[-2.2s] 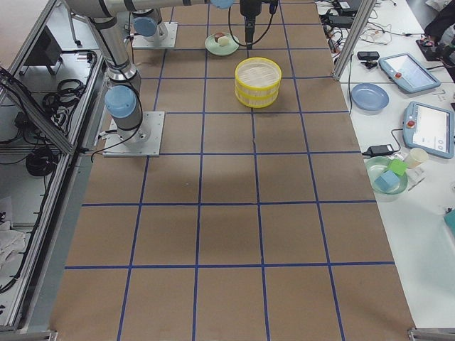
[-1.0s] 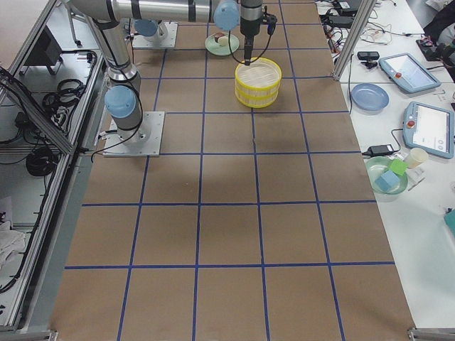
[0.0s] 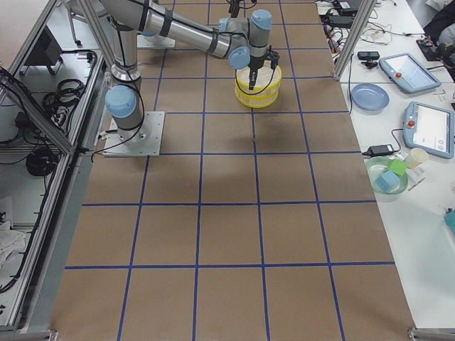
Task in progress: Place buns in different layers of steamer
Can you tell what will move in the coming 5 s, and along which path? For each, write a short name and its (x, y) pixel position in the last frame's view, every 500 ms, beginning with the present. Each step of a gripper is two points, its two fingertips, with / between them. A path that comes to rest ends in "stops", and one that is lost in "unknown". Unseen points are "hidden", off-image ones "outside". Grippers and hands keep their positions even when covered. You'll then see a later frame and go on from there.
yellow upper steamer layer: (258, 77) (260, 76) (261, 83) (262, 96) (257, 94) (251, 92) (248, 98) (249, 109) stops
left gripper: (252, 90)/(252, 84) (256, 88)/(256, 84) (258, 96)/(258, 93) (257, 110)/(258, 107) (253, 108)/(254, 106) (248, 106)/(249, 103) (247, 112)/(247, 110) (249, 125)/(250, 122) stops
right gripper: (230, 21)/(235, 19) (224, 37)/(229, 33) (223, 42)/(228, 38) (225, 40)/(230, 36) (234, 35)/(238, 31) (243, 29)/(247, 26) (251, 31)/(254, 27) (256, 41)/(258, 36) (258, 52)/(260, 47) (259, 61)/(262, 57) (257, 51)/(269, 51)

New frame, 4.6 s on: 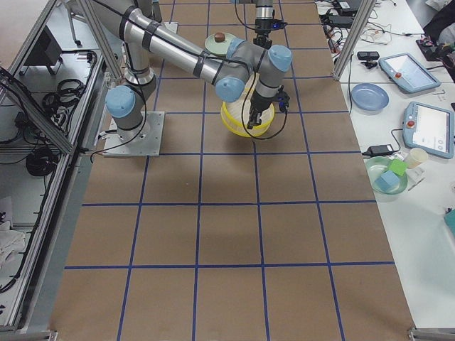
yellow upper steamer layer: (247, 113) (249, 107) (252, 86) (253, 75) stops
brown bun: (220, 37) (220, 37) hidden hidden hidden hidden hidden hidden hidden (229, 36) (243, 32)
left gripper: (250, 129)/(250, 126) (250, 123)/(250, 120) (251, 99)/(251, 96) (251, 88)/(251, 85) (250, 89)/(251, 86) (250, 90)/(250, 87) (249, 92)/(250, 85) (250, 92)/(251, 85) (251, 87)/(252, 80) (247, 73)/(247, 67) (240, 62)/(241, 57)
right gripper: (259, 60)/(262, 56) (256, 48)/(267, 48) (250, 29)/(260, 29) (243, 20)/(252, 20) (235, 22)/(243, 23) (227, 23)/(234, 25) (220, 33)/(227, 35) (218, 36)/(225, 38) (217, 37)/(224, 39) (226, 34)/(233, 36) (240, 31)/(247, 31)

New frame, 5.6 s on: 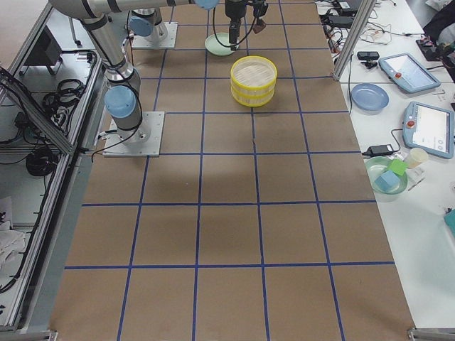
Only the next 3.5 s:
brown bun: (259, 28) (261, 40) (264, 51) (265, 60) (267, 69) (268, 73) stops
right gripper: (255, 26)/(262, 26) (258, 38)/(265, 38) (260, 45)/(267, 45) outside outside outside outside outside

